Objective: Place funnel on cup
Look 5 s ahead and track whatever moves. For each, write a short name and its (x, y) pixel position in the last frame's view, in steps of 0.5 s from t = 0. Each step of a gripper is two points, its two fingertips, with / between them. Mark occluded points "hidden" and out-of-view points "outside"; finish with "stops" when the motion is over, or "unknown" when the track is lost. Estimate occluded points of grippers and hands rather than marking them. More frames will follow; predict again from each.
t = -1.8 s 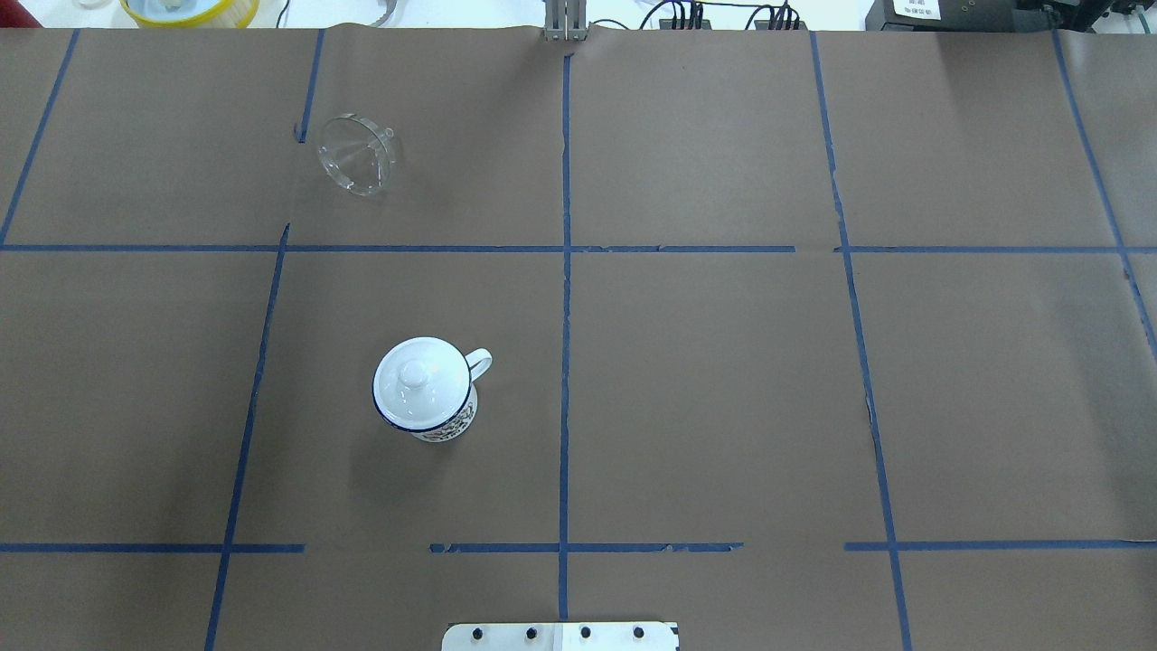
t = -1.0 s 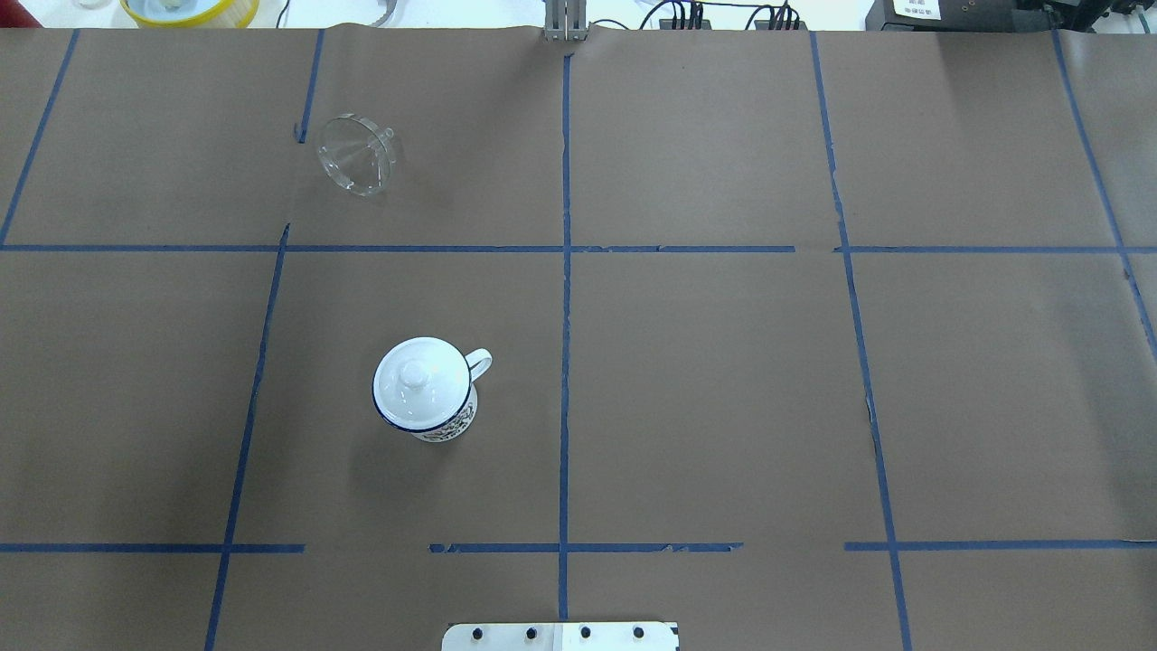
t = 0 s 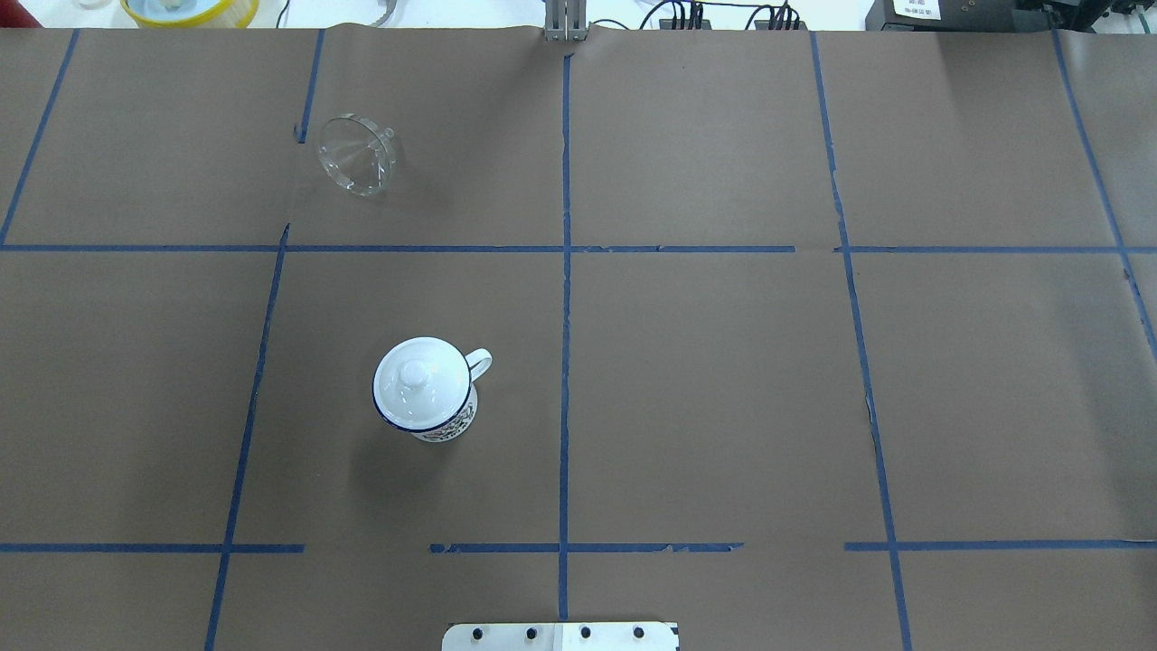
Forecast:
white round cup lid: (421, 382) (421, 382) (421, 382) (421, 382) (421, 382) (421, 382) (421, 382) (421, 382) (409, 375) (376, 356) (321, 369)
robot's left gripper: outside (89, 151)/(146, 170) (297, 268)/(364, 266) (393, 361)/(468, 351) (394, 385)/(470, 372) (387, 376)/(463, 363) (381, 376)/(456, 364) (390, 379)/(454, 369) (397, 382)/(427, 377) (364, 358)/(396, 355) (247, 367)/(279, 373)

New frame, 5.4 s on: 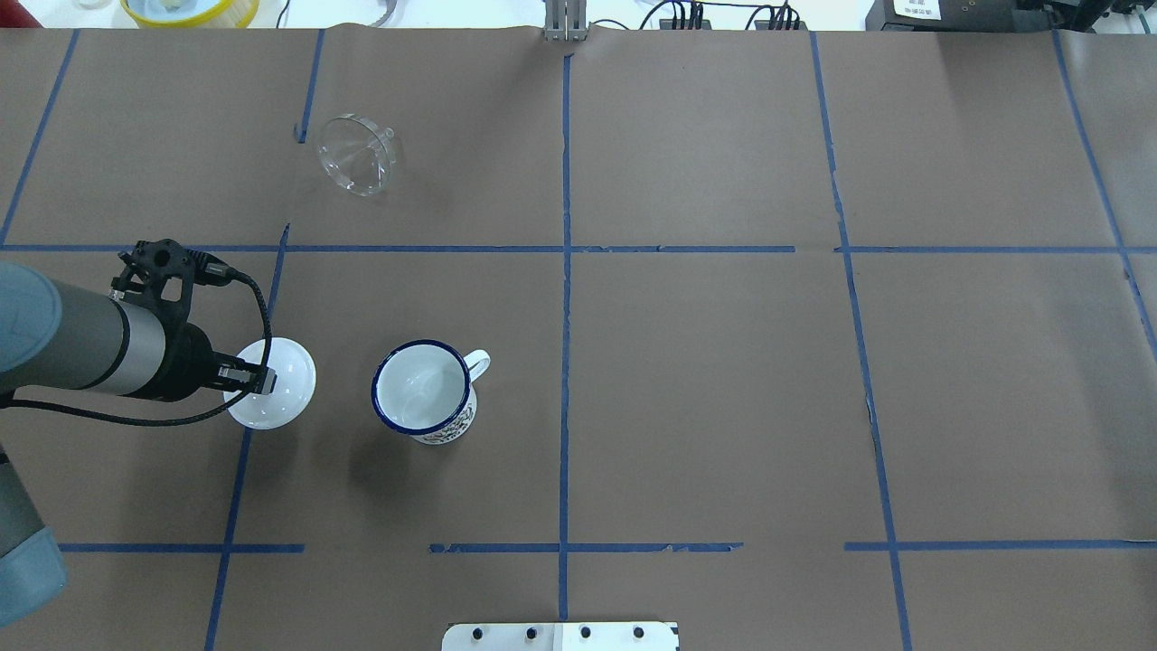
white round cup lid: (271, 383) (273, 392) (277, 398) (286, 400) stops
robot's left gripper: (245, 376)/(271, 382) (248, 386)/(273, 392) (257, 392)/(281, 397) (266, 393)/(290, 399) (263, 389)/(299, 397) (267, 302)/(336, 302) (314, 225)/(360, 176) (383, 187)/(405, 127) (353, 173)/(373, 115) (340, 159)/(359, 108) (359, 135)/(366, 117)

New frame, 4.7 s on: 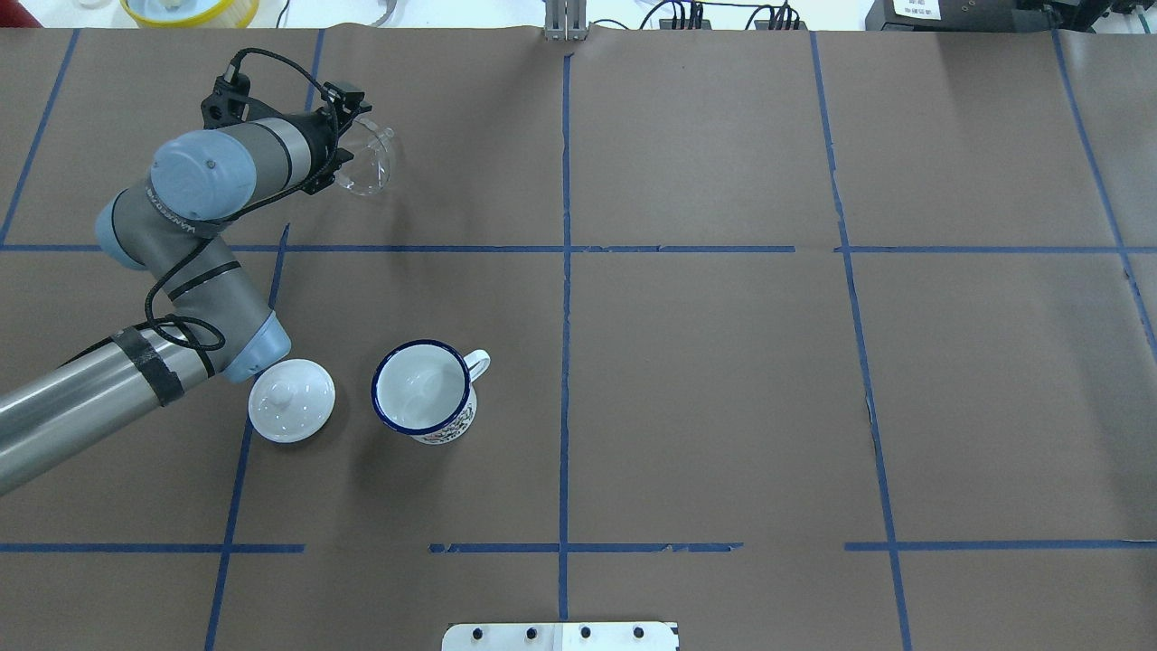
clear glass funnel: (358, 156) (357, 158) (367, 133) (392, 131) (403, 143) (405, 186) (409, 239) hidden hidden hidden hidden
robot's left gripper: (348, 151)/(365, 108) (360, 125)/(363, 119) (366, 91)/(367, 87) (407, 86)/(409, 81) (426, 90)/(430, 85) (456, 142)/(462, 138) (453, 233)/(460, 231) (464, 317)/(470, 316) (460, 348)/(466, 347) (454, 359)/(460, 359) (453, 360)/(460, 359)

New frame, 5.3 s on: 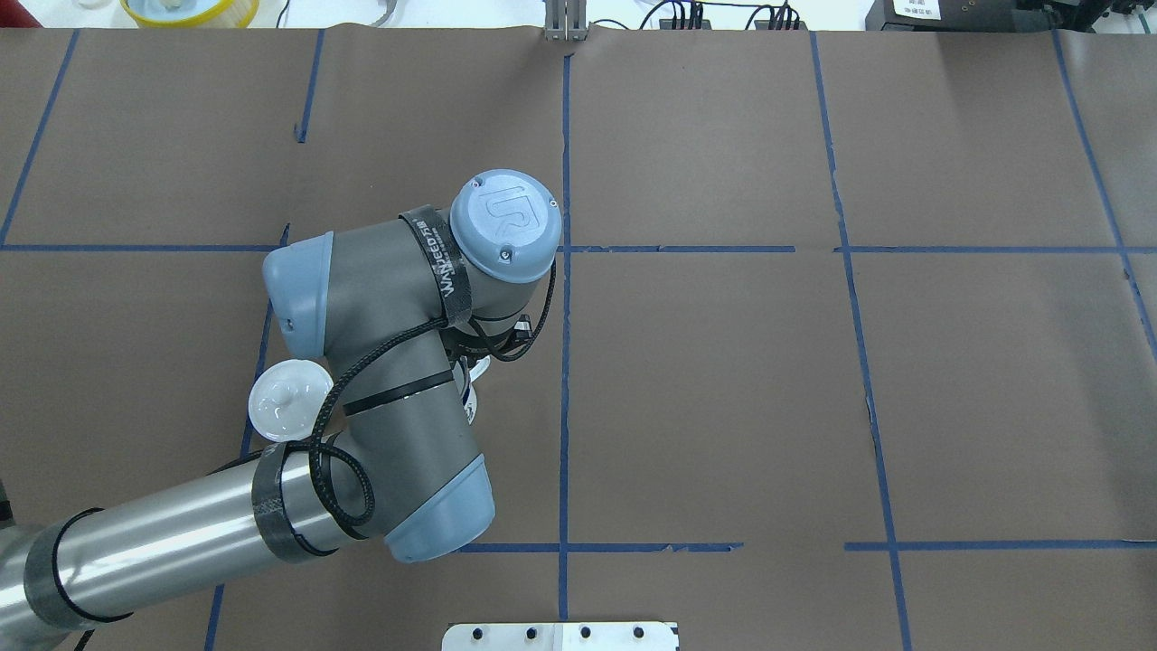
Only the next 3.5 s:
robot's left gripper: (452, 361)/(465, 360) (419, 356)/(485, 351) (308, 280)/(397, 290) (86, 170)/(168, 207) outside outside outside outside

